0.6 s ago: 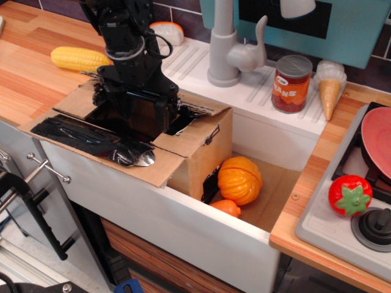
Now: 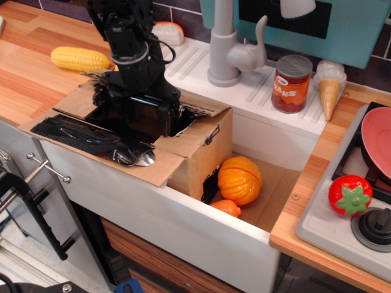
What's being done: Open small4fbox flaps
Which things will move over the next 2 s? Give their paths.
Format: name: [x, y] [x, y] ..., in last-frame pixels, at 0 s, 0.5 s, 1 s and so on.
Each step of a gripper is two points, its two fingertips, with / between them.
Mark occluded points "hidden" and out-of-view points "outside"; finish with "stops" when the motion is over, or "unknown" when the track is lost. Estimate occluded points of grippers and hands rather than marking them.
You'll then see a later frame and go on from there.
cardboard box with black tape: [142, 134] [142, 133] [142, 127] stops
black robot gripper: [128, 121]/[166, 135] [134, 110]/[171, 124] [142, 82]/[177, 98] [154, 66]/[187, 83] [159, 68]/[190, 81]

